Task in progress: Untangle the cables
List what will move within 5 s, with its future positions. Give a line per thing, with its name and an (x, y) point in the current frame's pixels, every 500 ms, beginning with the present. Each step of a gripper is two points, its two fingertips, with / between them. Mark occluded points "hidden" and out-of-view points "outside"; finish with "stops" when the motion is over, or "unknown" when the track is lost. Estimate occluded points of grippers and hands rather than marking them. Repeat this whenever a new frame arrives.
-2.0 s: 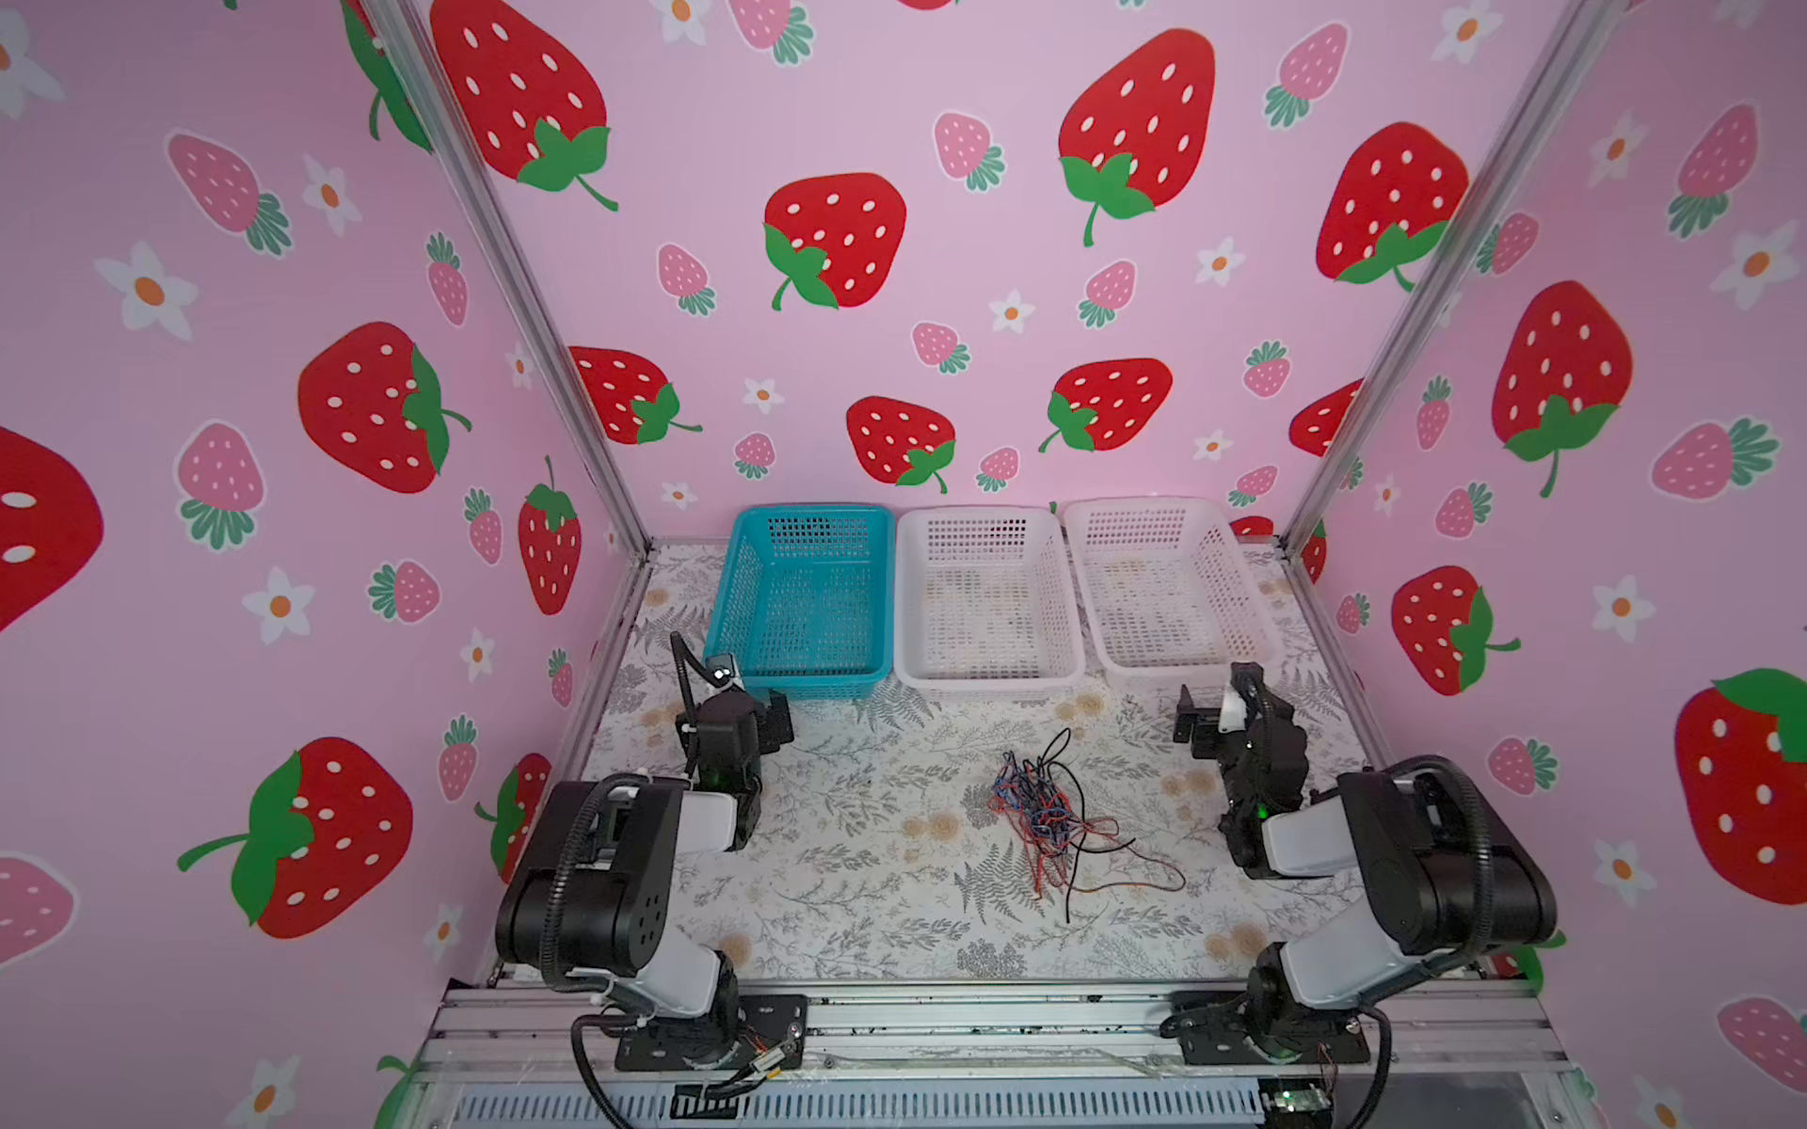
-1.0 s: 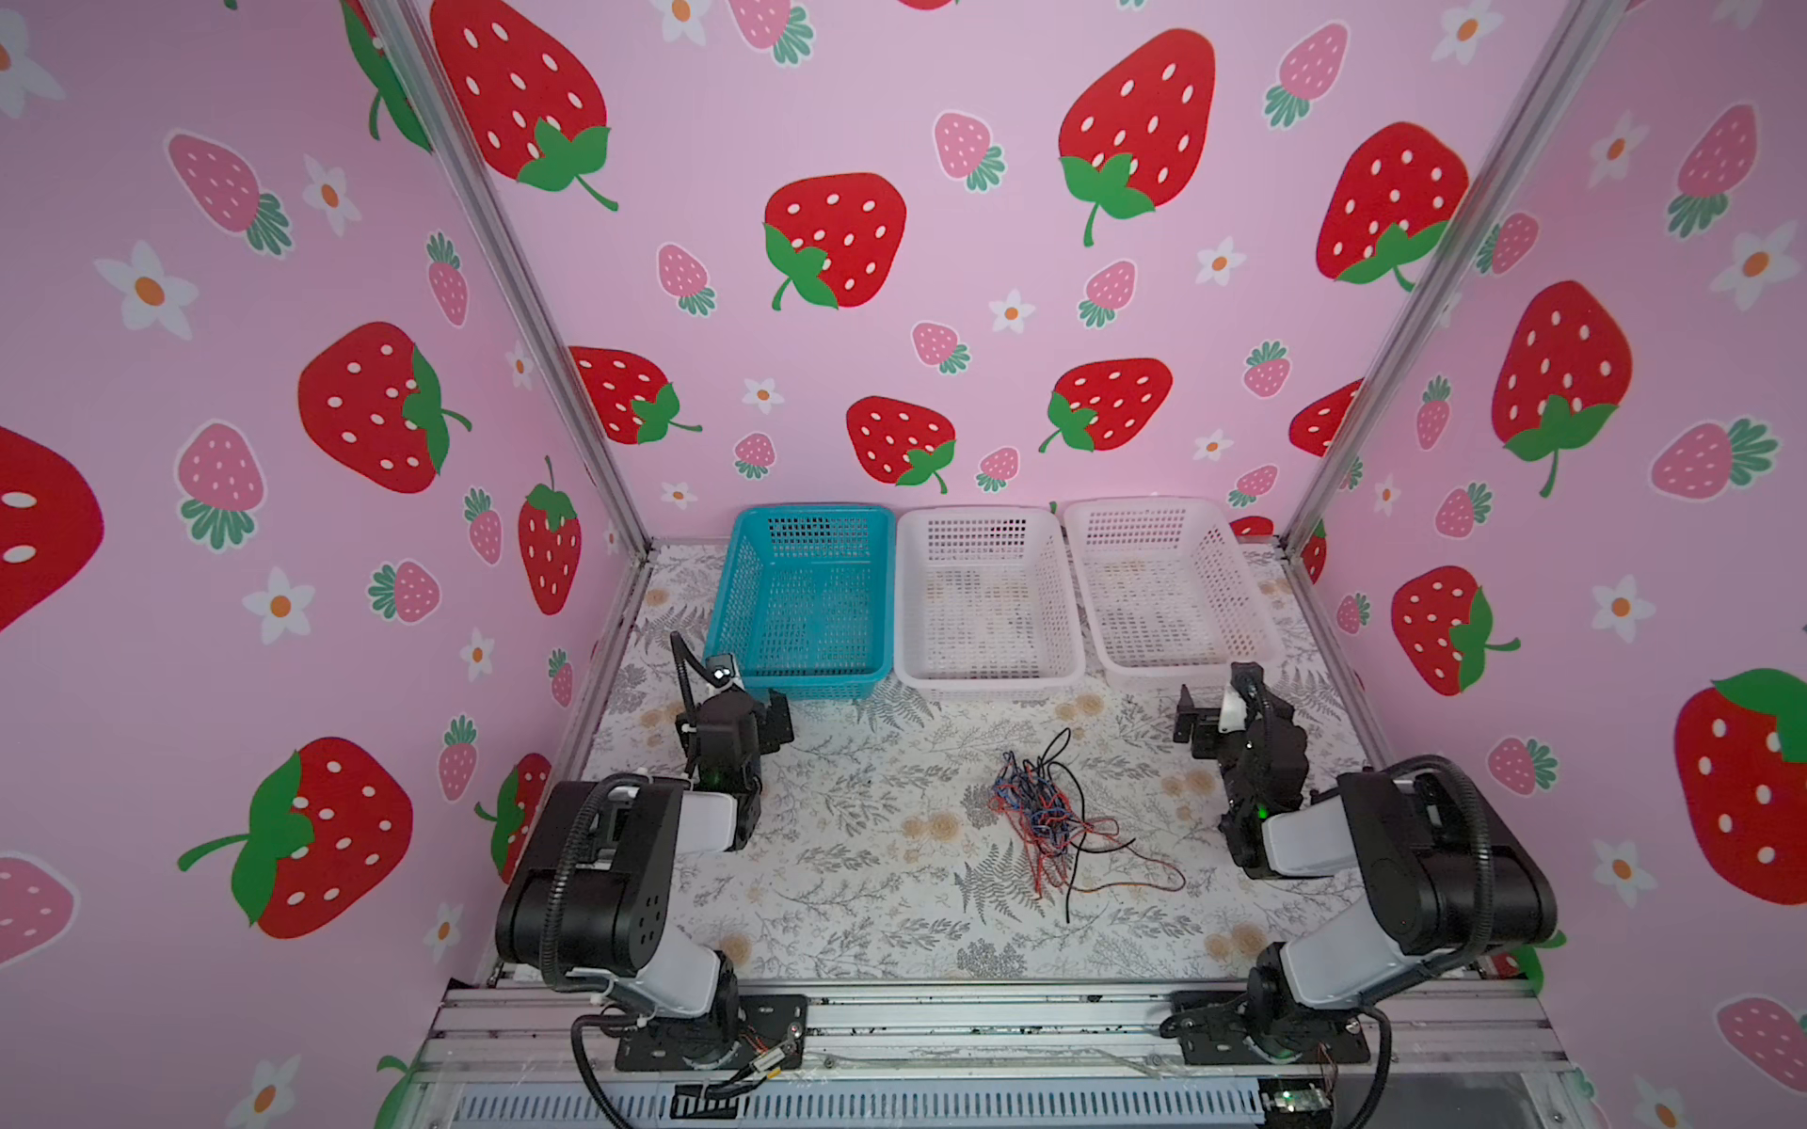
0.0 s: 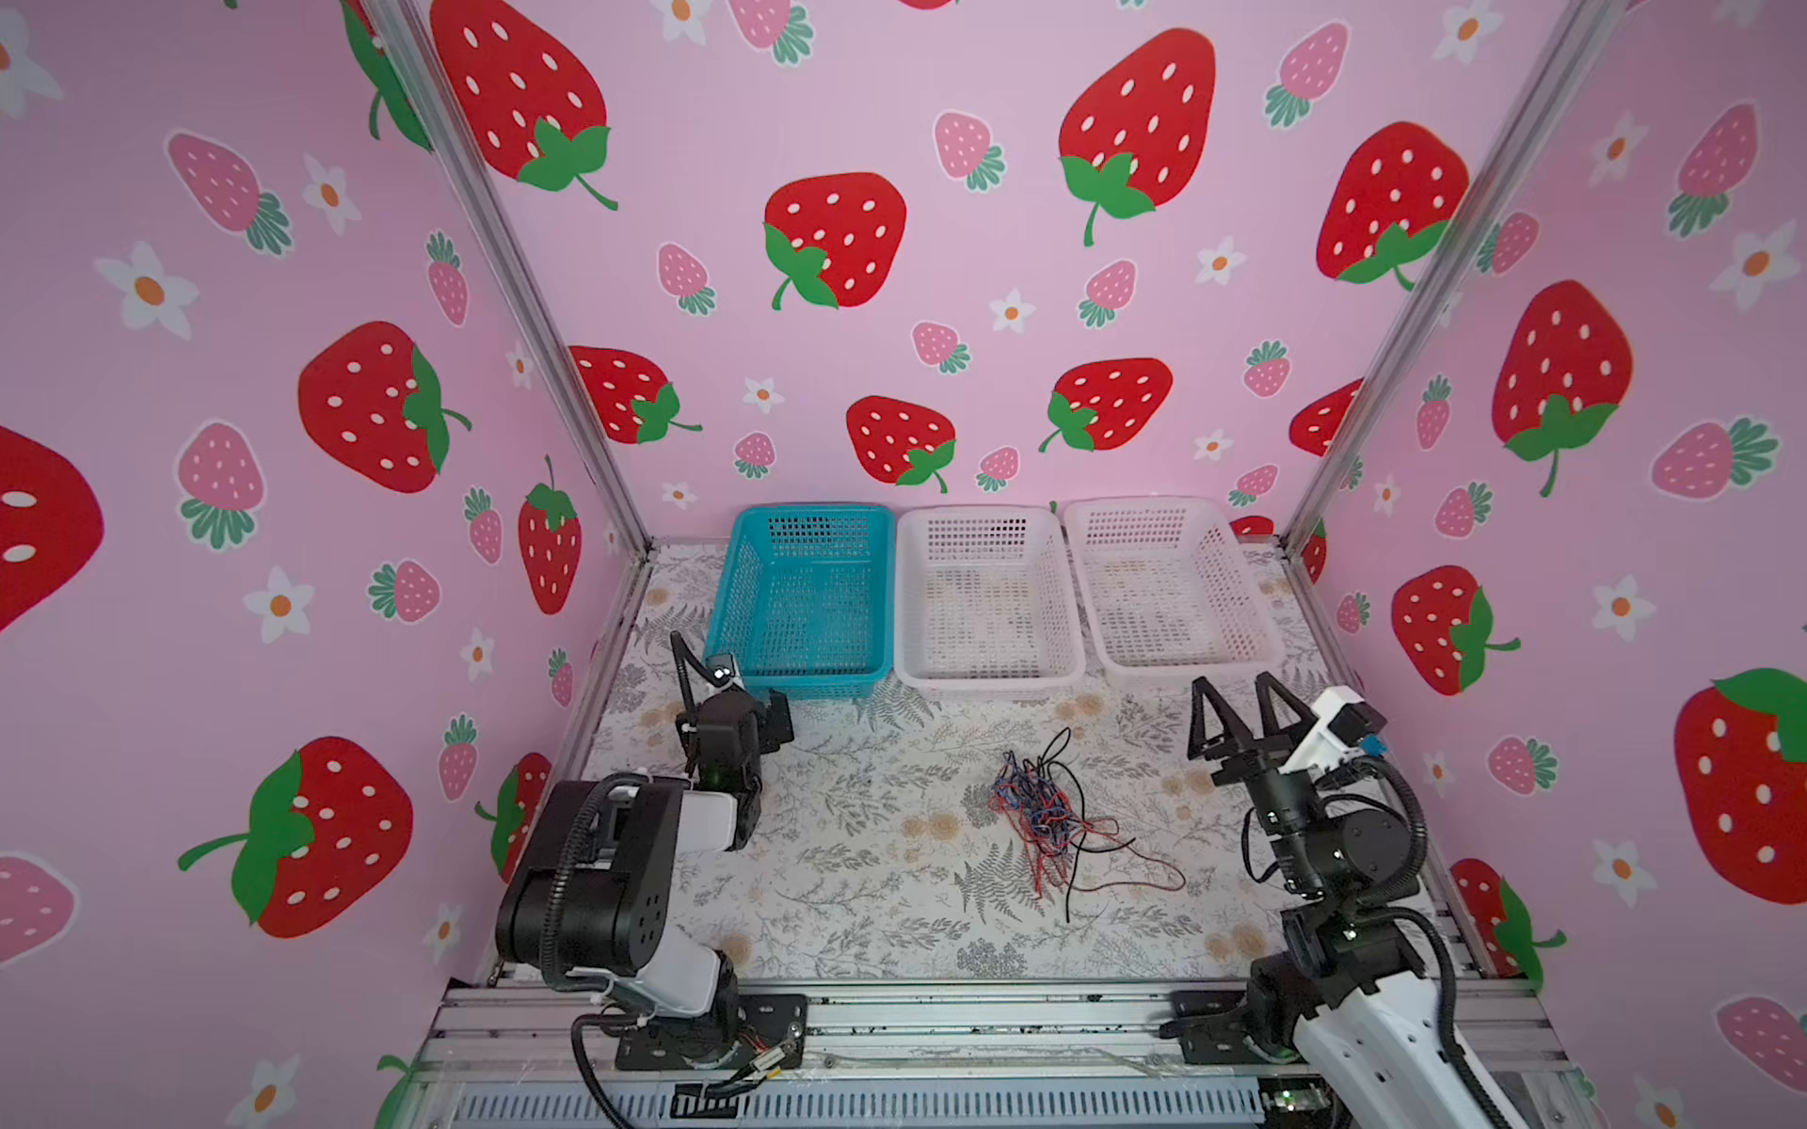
tangle of red and blue cables: (1045, 824) (1045, 824) (1045, 824) (1035, 824) (985, 822) (945, 823) (930, 824) (917, 826) (922, 837) stops
black cable: (1065, 813) (1065, 813) (1065, 813) (1055, 813) (1005, 815) (963, 816) (947, 816) (938, 818) stops
black cable: (1053, 793) (1053, 793) (1053, 793) (1043, 793) (994, 791) (950, 790) (935, 792) (925, 793) (923, 804) stops
black cable: (1062, 824) (1062, 824) (1062, 824) (1051, 824) (1000, 822) (956, 821) (938, 821) (925, 823) (927, 831) stops
robot's left gripper: (705, 704)/(769, 692) (705, 704)/(769, 692) (697, 691)/(767, 676) (696, 716)/(756, 683) (805, 777)/(850, 744) (891, 826)/(938, 808) (930, 826)/(946, 820) (925, 821)/(926, 821) (905, 846)/(906, 845) (931, 839)/(932, 839) (916, 835)/(917, 835)
robot's right gripper: (1196, 680)/(1255, 676) (1101, 741)/(1140, 733) (1055, 790)/(1090, 778) (1050, 822)/(1073, 811) (1009, 824)/(1011, 822) (967, 821)/(968, 819) (964, 831)/(964, 829) (968, 824)/(970, 820) (971, 822)/(979, 801) (939, 797)/(942, 792) (961, 797)/(961, 796)

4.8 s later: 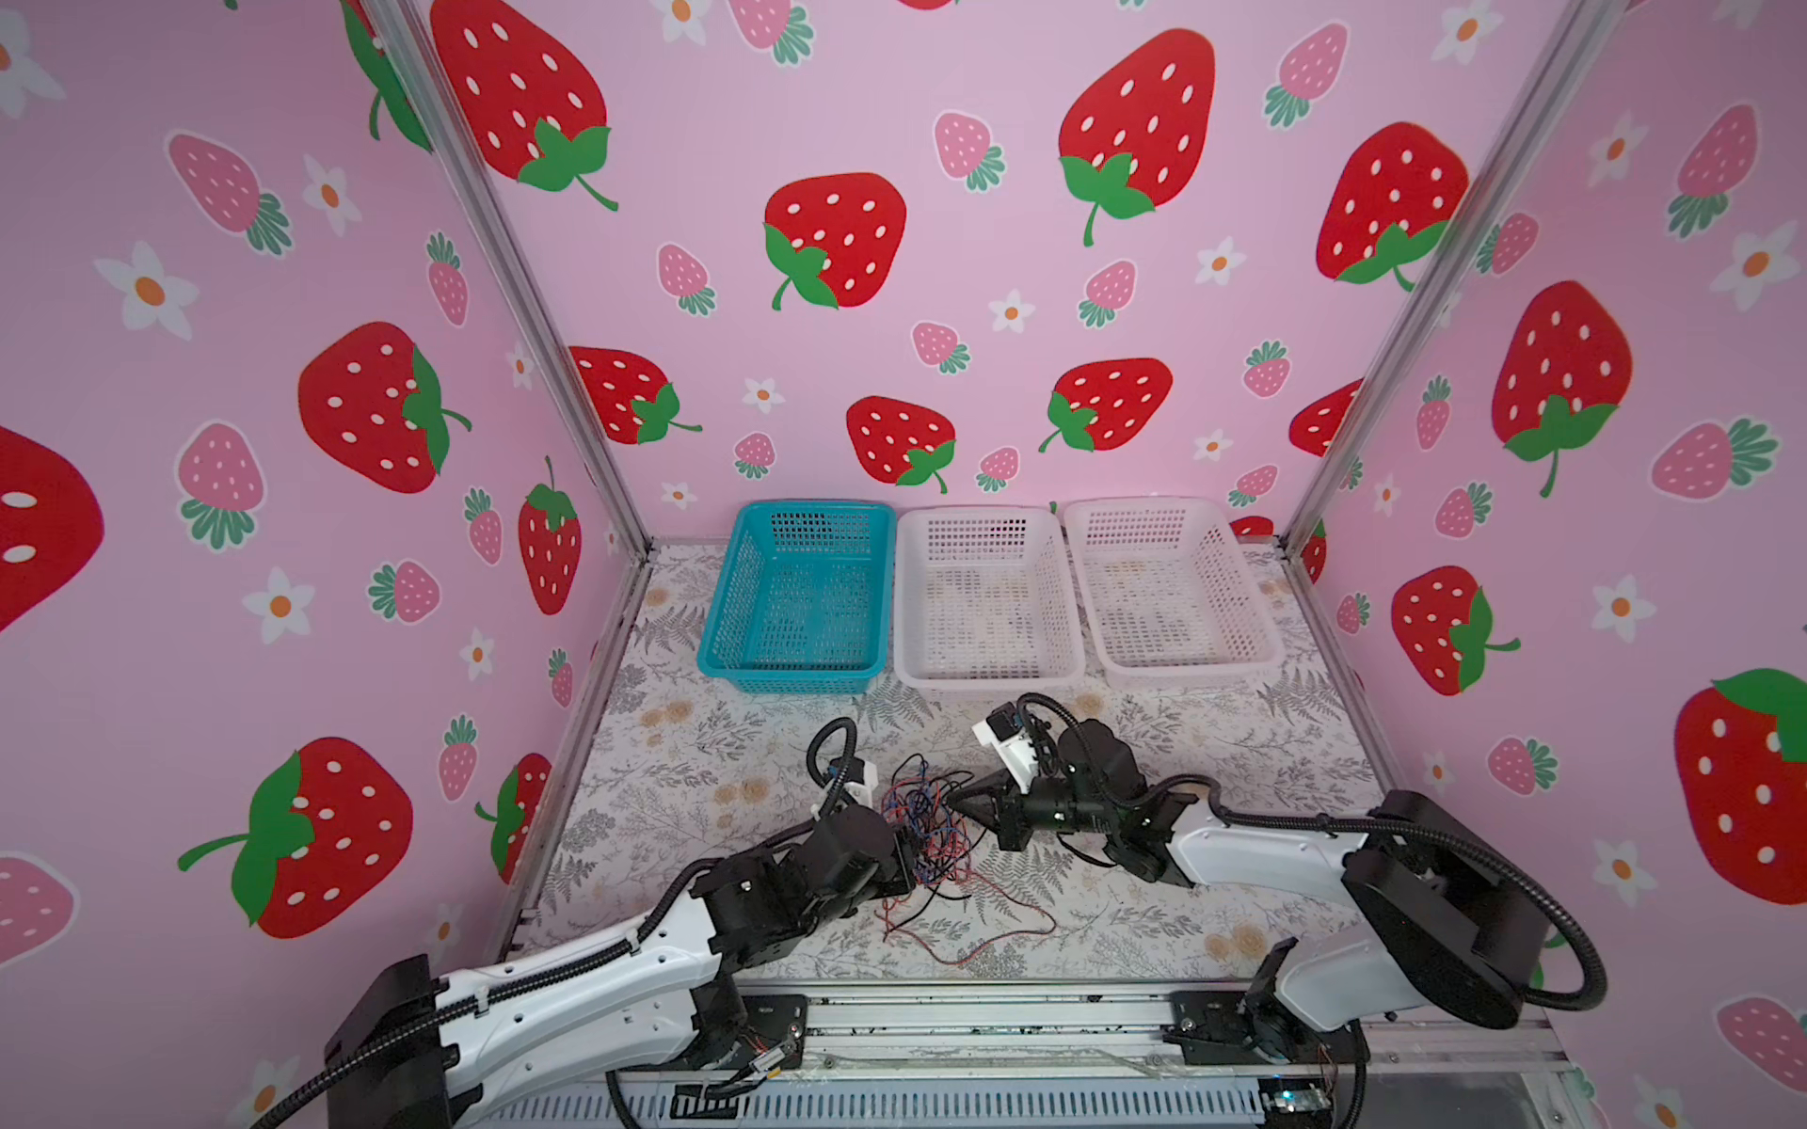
tangle of red and blue cables: (932, 852) (922, 848) (932, 854) (937, 858) (937, 858) (928, 862) (922, 864) (923, 862) (943, 833) (952, 814) (954, 813)
black cable: (940, 827) (928, 822) (935, 831) (940, 834) (945, 819) (962, 783) (1043, 653) (1130, 517) (1111, 502) (1147, 469) (1196, 451)
black cable: (929, 816) (922, 813) (928, 822) (932, 827) (933, 829) (929, 830) (925, 826) (926, 819) (952, 782) (967, 762) (971, 760)
black cable: (932, 841) (922, 836) (930, 843) (935, 847) (936, 847) (928, 849) (922, 848) (923, 845) (943, 814) (953, 794) (956, 793)
robot's left gripper: (923, 837)/(924, 837) (913, 837)/(914, 837) (926, 853)/(927, 853) (933, 852)/(934, 852) (930, 848)/(931, 848) (923, 860)/(924, 860) (921, 858)/(922, 857) (913, 861)/(914, 861) (938, 814)/(939, 814) (937, 799)/(938, 800) (946, 796)/(947, 796)
robot's right gripper: (948, 803)/(948, 802) (983, 787)/(986, 783) (952, 815)/(962, 797) (951, 807)/(952, 806) (974, 775)/(975, 774) (1022, 705)/(1023, 704) (1117, 600)/(1118, 600) (1238, 436)/(1239, 436) (1181, 399)/(1183, 399) (1242, 331)/(1244, 331) (1288, 320)/(1289, 321)

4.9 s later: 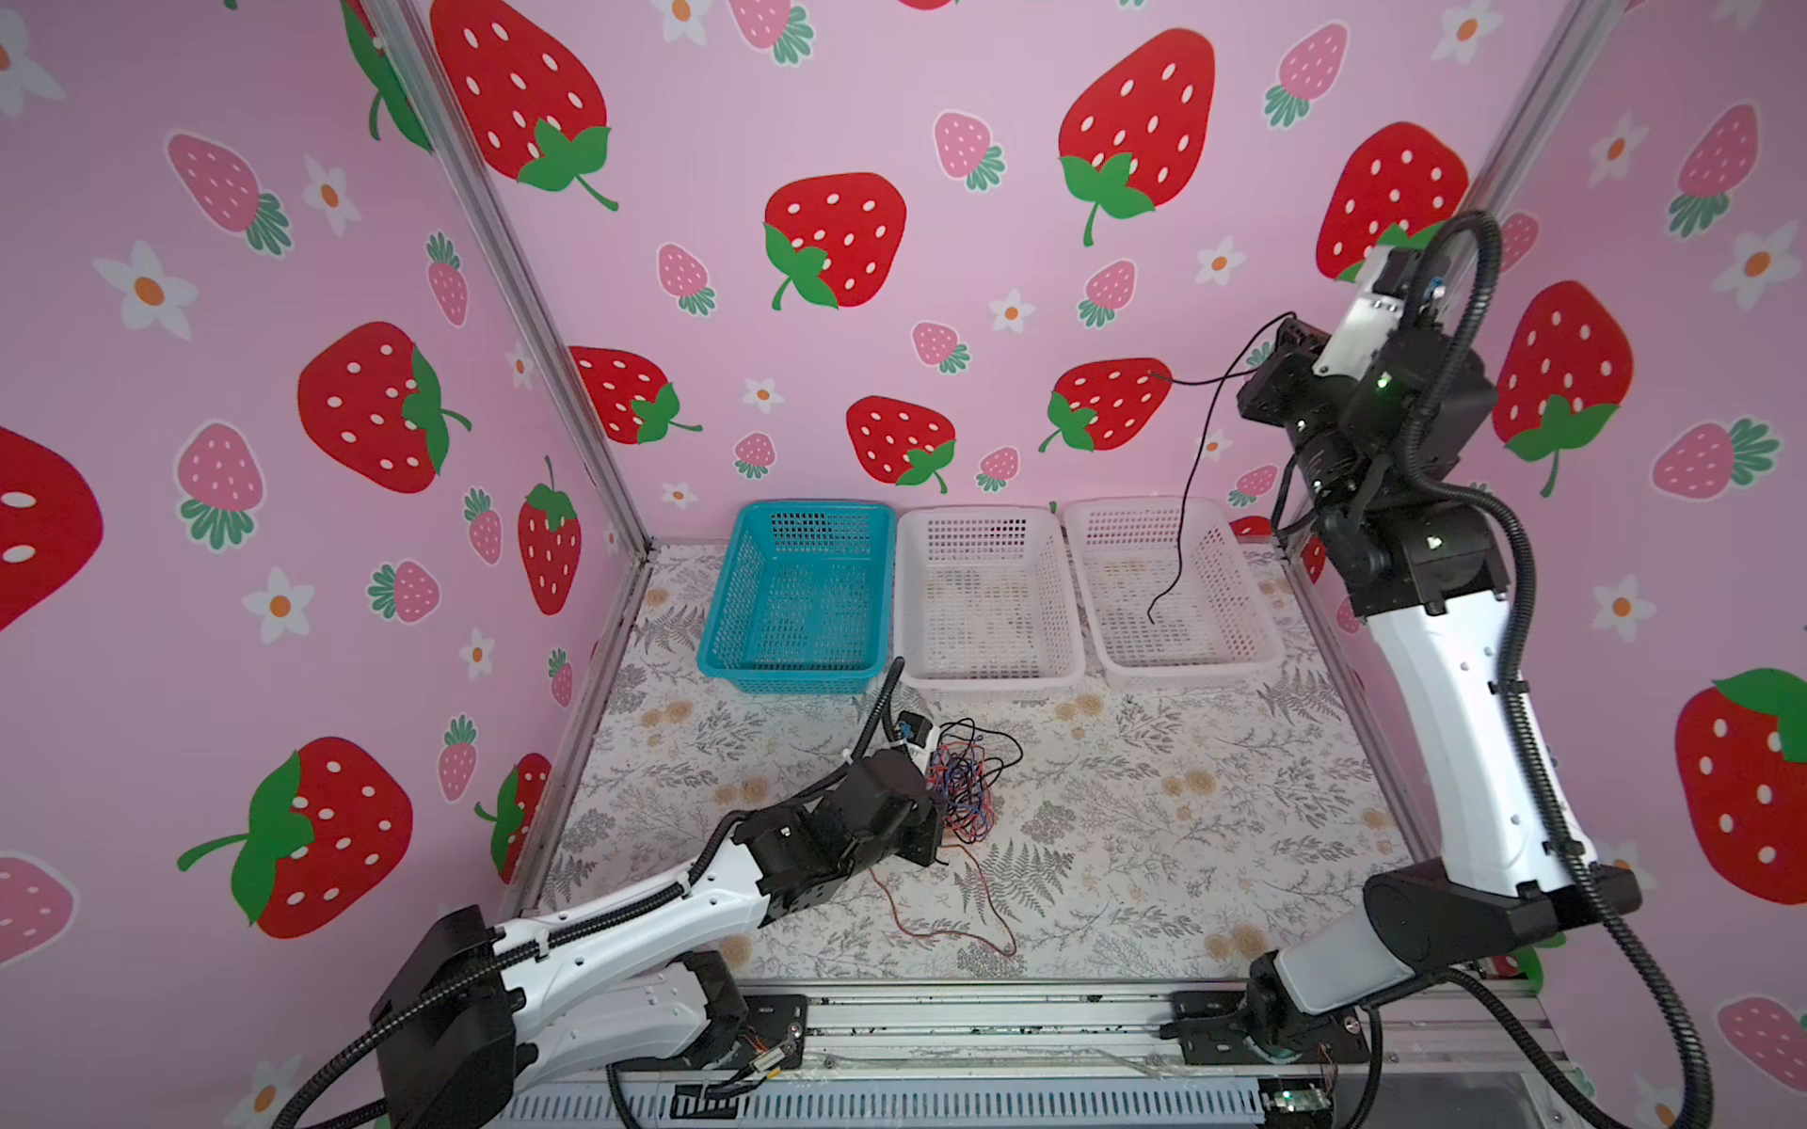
black cable: (1200, 437) (1172, 535) (1154, 604) stops
black cable: (971, 759) (966, 761) (959, 764) (957, 765) (960, 763) (963, 761) (961, 759) (969, 749) (994, 715) (1023, 654) (1082, 546)
robot's left gripper: (946, 796)/(947, 796) (945, 796)/(946, 797) (931, 808)/(932, 808) (932, 812)/(932, 812) (936, 808)/(937, 808) (944, 804)/(945, 804) (943, 808)/(944, 808) (939, 818)/(940, 818) (935, 825)/(936, 825) (941, 818)/(942, 818) (932, 845)/(933, 845)
robot's right gripper: (1284, 324)/(1286, 325) (1242, 410)/(1244, 411) (1201, 528)/(1203, 528) (1163, 560)/(1189, 567) (1094, 607)/(1124, 614) (991, 752)/(1010, 755) (985, 747)/(1001, 755) (1004, 739)/(1005, 739) (1053, 656)/(1054, 656) (1104, 578)/(1106, 578) (1187, 435)/(1188, 435)

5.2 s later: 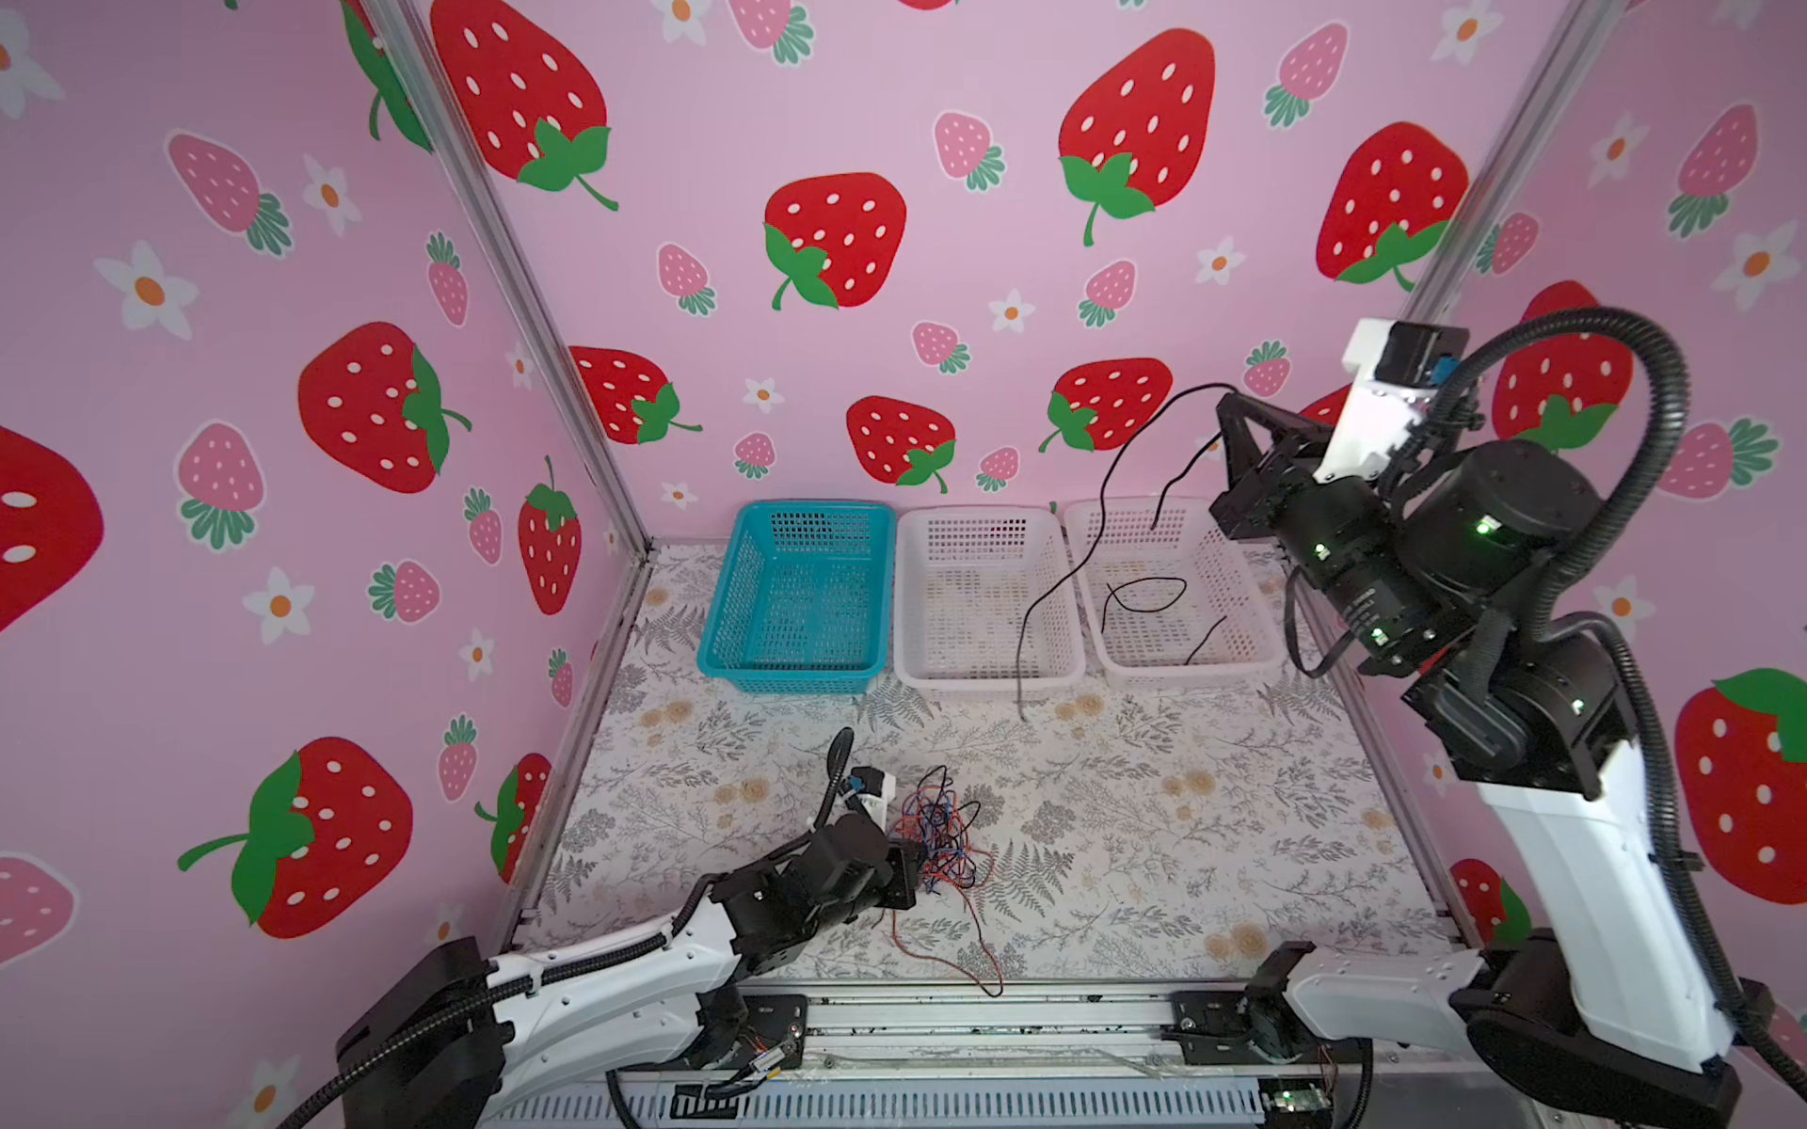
black cable: (1107, 502) (1194, 525) (1158, 486) (1186, 466) (1146, 573) (1143, 604) (1141, 612) (1141, 602) stops
robot's right gripper: (1225, 400)/(1227, 400) (1266, 386)/(1268, 386) (1248, 360)/(1250, 360) (1266, 285)/(1268, 285) (1240, 414)/(1241, 414) (1195, 530)/(1196, 530) (1154, 585)/(1160, 586) (1152, 564)/(1182, 572) (1064, 645)/(1092, 644) (1003, 803)/(1020, 800) (982, 802)/(999, 805)

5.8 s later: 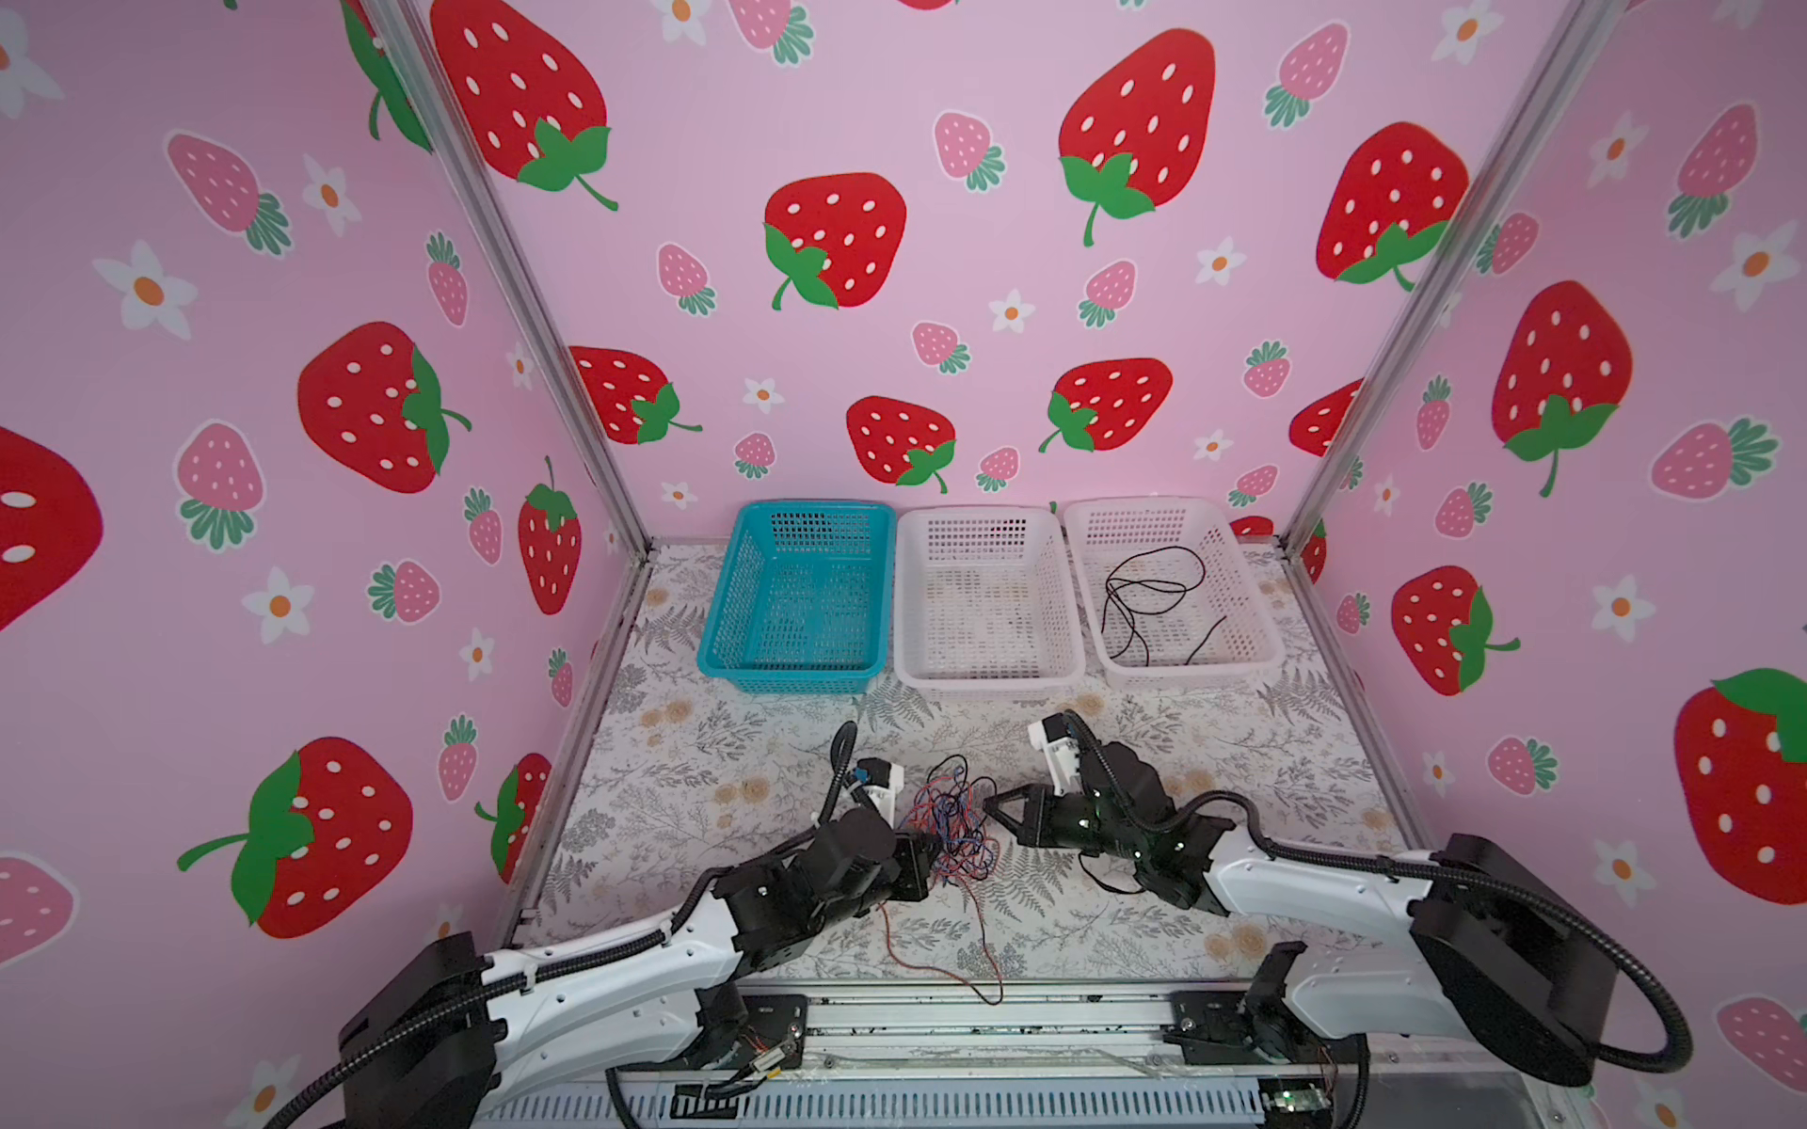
tangle of red and blue cables: (952, 841) (954, 837) (968, 828) (986, 807) (1006, 802) (987, 841) (982, 850) stops
black cable: (957, 807) (981, 782) (1038, 742) (1072, 695) (1088, 673) (1062, 766) (1038, 795) stops
robot's left gripper: (947, 838)/(948, 838) (946, 837)/(947, 837) (954, 820)/(955, 820) (963, 815)/(964, 815) (991, 801)/(992, 801) (966, 847)/(967, 847) stops
robot's right gripper: (985, 806)/(985, 806) (1034, 751)/(1034, 751) (1133, 672)/(1134, 672) (1175, 601)/(1177, 600) (1199, 540)/(1200, 539) (1123, 660)/(1152, 654) (1012, 796)/(1032, 786) (997, 808)/(1017, 803) (1012, 812)/(1034, 820) (1006, 805)/(1016, 828) (1011, 805)/(1015, 829)

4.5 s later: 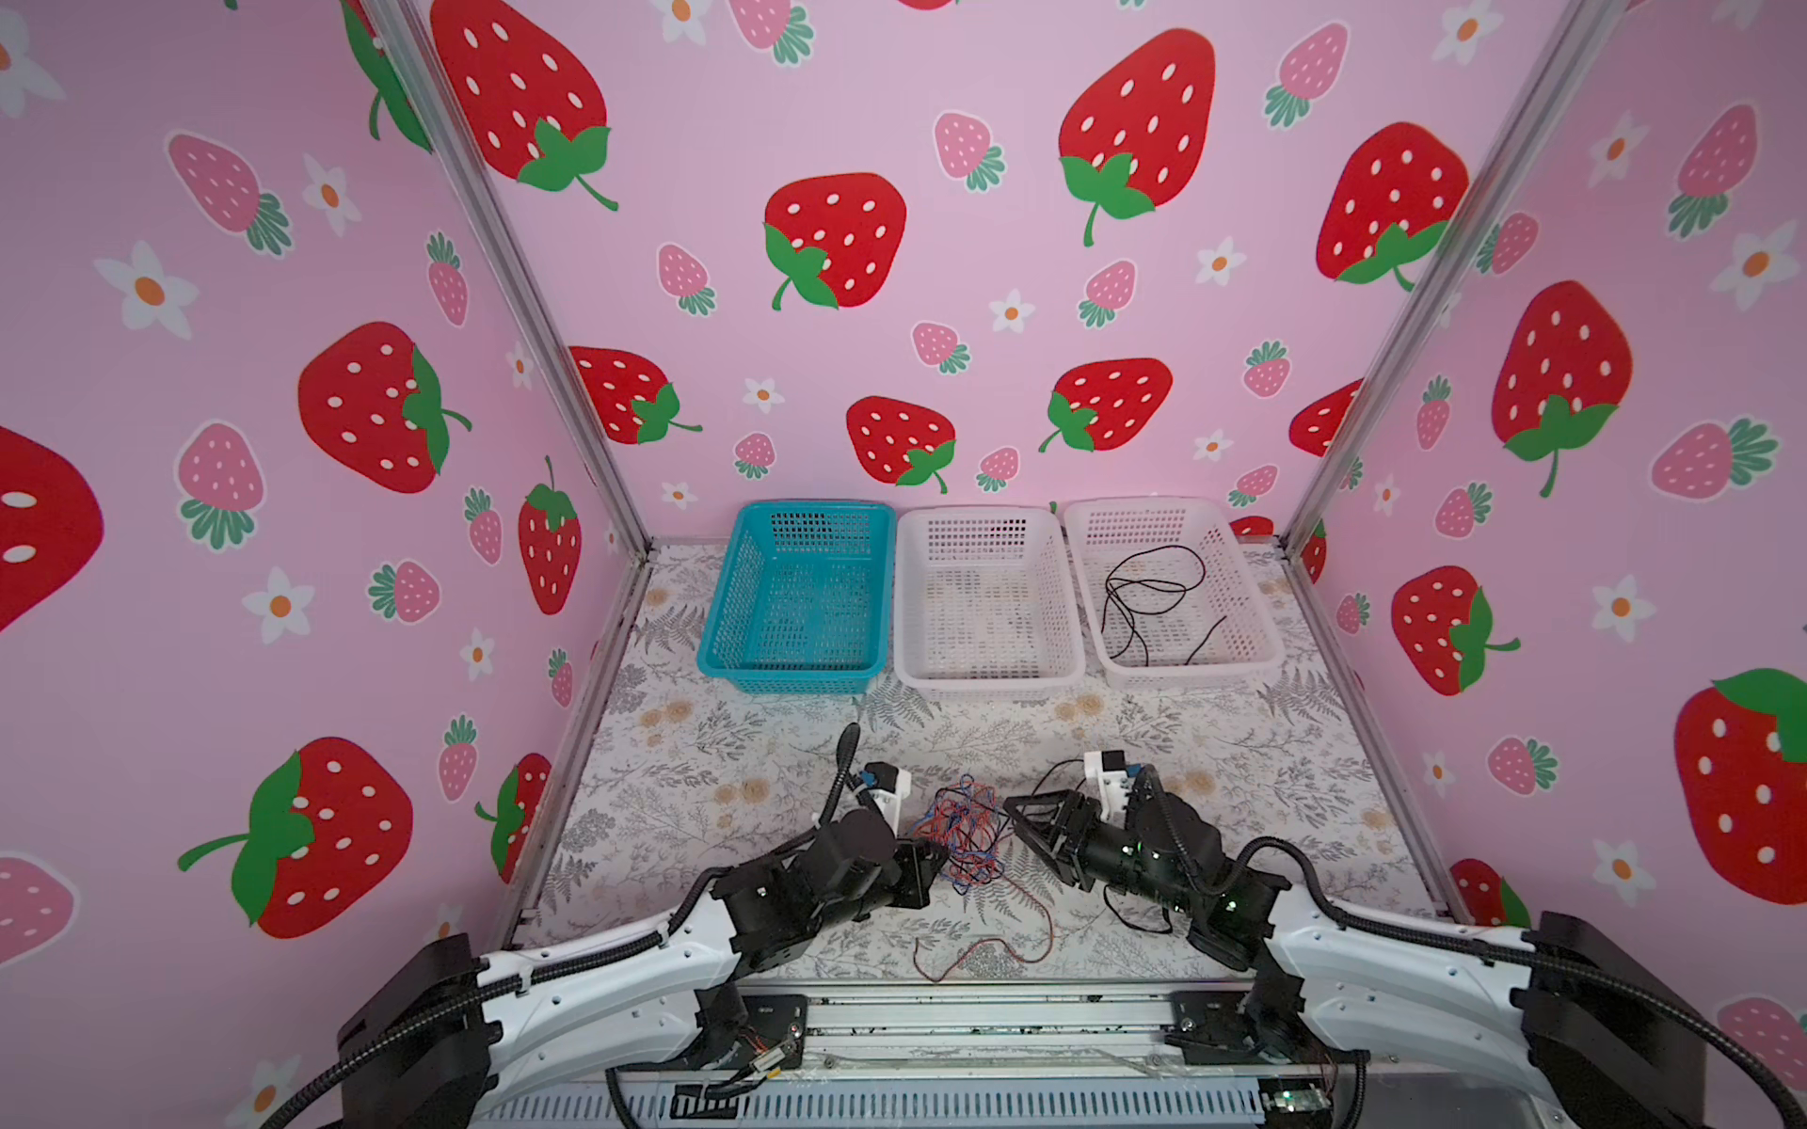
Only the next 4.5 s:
black cable: (1031, 802) (1031, 804) (1030, 789) (1028, 762) (1052, 722) (1038, 775) (1019, 830) stops
robot's right gripper: (1006, 805)/(1016, 828) (1010, 805)/(1015, 829) (1008, 802)/(1010, 812) (1025, 780)/(1025, 781) (1075, 722)/(1076, 722) (1065, 714)/(1073, 714) (1014, 816)/(1029, 811) (977, 837)/(986, 833) stops

